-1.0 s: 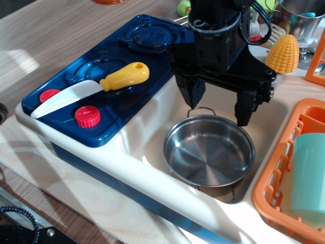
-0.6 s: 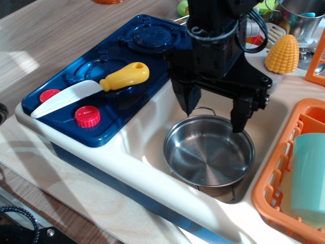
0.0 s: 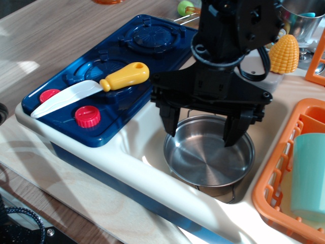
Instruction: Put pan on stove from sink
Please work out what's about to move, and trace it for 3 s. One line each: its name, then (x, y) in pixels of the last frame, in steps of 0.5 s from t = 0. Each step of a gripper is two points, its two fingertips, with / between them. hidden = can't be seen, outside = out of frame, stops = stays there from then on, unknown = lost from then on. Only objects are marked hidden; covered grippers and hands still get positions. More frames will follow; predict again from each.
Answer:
steel pan with handles: (209, 154) (209, 154) (209, 154) (212, 155) (215, 156) (212, 127) (190, 86)
black gripper: (173, 136)/(227, 146) (156, 163)/(209, 168) (151, 167)/(200, 172) (159, 162)/(188, 164) (168, 157)/(177, 157) (170, 116)/(179, 116) (149, 70)/(157, 71)

